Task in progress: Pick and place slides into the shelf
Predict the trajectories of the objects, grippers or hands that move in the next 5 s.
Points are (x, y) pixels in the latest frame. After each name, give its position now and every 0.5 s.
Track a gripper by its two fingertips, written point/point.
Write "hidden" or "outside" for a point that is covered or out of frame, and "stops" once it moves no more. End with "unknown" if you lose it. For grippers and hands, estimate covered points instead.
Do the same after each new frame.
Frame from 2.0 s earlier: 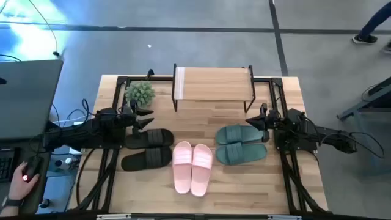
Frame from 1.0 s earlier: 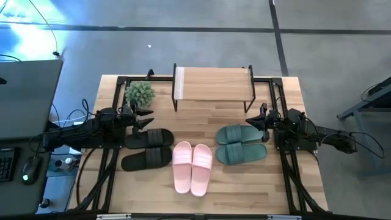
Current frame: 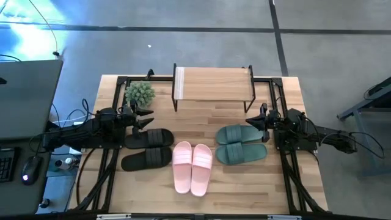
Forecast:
robot's right gripper: (245, 121)/(245, 121) (246, 117)/(246, 117) (246, 119)/(246, 119) (254, 117)/(254, 115) (257, 130)/(259, 130) (253, 129)/(255, 130) (252, 127)/(254, 127) (253, 134)/(254, 130) (251, 144)/(251, 141) (248, 150)/(250, 149) (241, 156)/(243, 155)

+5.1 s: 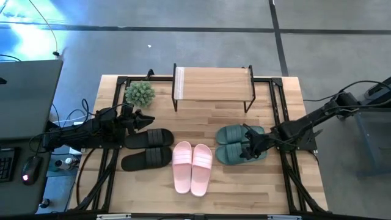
teal slide sandal: (241, 153) (241, 153) (241, 153) (238, 151) (232, 146) (220, 135) (208, 125) (207, 116) (203, 116) (197, 116) (197, 115)
robot's right gripper: (239, 157)/(242, 155) (240, 154)/(243, 153) (237, 156)/(239, 155) (236, 156)/(236, 156) (227, 138)/(227, 138) (206, 127)/(206, 127) (200, 122)/(200, 122) (203, 108)/(203, 108) (192, 111)/(192, 111) stops

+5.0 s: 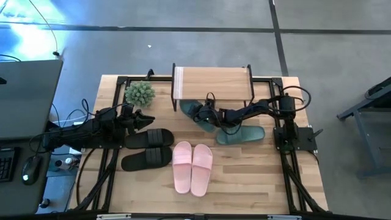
robot's right gripper: (191, 108)/(191, 108) (190, 108)/(193, 109) (190, 112)/(194, 113) (193, 114)/(197, 114) (204, 127)/(207, 124) (225, 126)/(225, 126) (222, 121)/(222, 121) (213, 127)/(213, 127) (204, 127)/(204, 127) (209, 125)/(209, 125) (203, 125)/(203, 125)

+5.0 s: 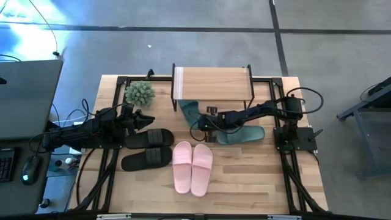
teal slide sandal: (192, 112) (189, 109) (189, 109) (188, 108) (187, 108) (186, 104) stops
robot's right gripper: (203, 125)/(203, 125) (198, 125)/(198, 125) (196, 121)/(196, 121) (195, 126)/(195, 126) (193, 126)/(193, 126) (193, 119)/(193, 119) (192, 118)/(192, 118) (193, 120)/(193, 120) (195, 121)/(195, 121) (205, 122)/(206, 118) (226, 123)/(230, 119)

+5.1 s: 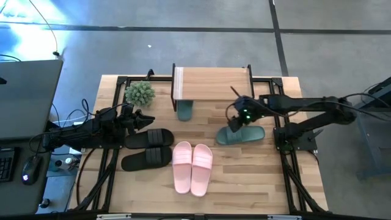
teal slide sandal: (239, 134) (239, 134) (239, 134) (239, 134) (239, 134) (239, 134) (238, 133) (236, 128) (229, 126) (222, 121) (219, 120)
robot's right gripper: (230, 125)/(234, 123) (243, 136)/(247, 135) (245, 135)/(249, 134) (243, 132)/(247, 132) (236, 132)/(240, 131) (237, 133)/(241, 133) (235, 134)/(237, 134) (229, 129)/(229, 129) (224, 122)/(224, 122) (216, 118)/(216, 118) (212, 114)/(212, 114)

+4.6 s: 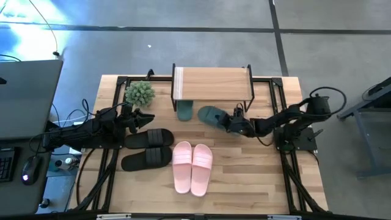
robot's right gripper: (215, 116)/(215, 116) (212, 114)/(212, 114) (211, 114)/(212, 115) (209, 116)/(212, 118) (213, 118)/(216, 118) (221, 125)/(224, 124) (248, 124)/(249, 123) (247, 122)/(248, 122) (241, 125)/(241, 125) (234, 135)/(234, 135) (237, 129)/(237, 129)

